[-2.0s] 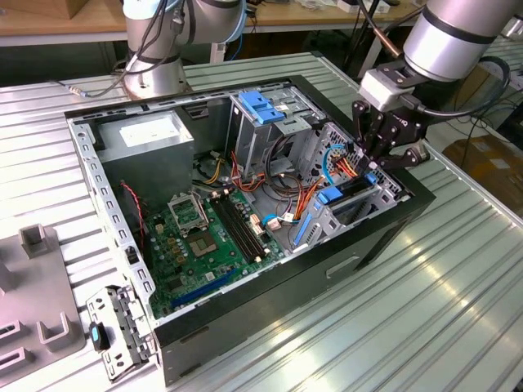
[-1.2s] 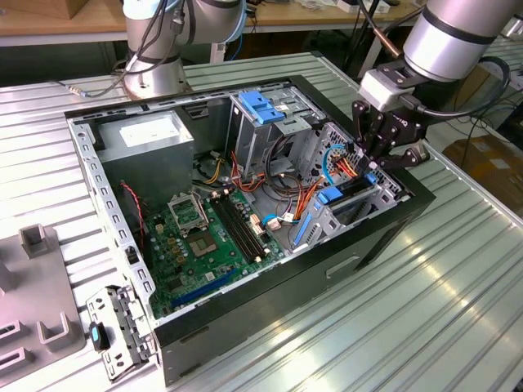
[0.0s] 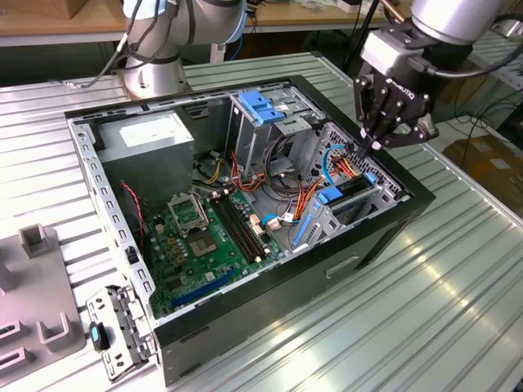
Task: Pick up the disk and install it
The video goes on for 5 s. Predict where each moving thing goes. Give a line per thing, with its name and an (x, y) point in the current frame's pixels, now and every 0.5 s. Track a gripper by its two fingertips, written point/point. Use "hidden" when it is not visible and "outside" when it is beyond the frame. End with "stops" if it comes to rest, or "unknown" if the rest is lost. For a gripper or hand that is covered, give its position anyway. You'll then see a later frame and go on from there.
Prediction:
gripper: (366, 153)/(367, 153) (356, 142)/(356, 142) (354, 141)/(355, 141) (355, 140)/(355, 141) (353, 154)/(356, 156) (352, 156)/(354, 158) (349, 157)/(352, 159) (357, 168)/(360, 170) (356, 171)/(359, 174) stops

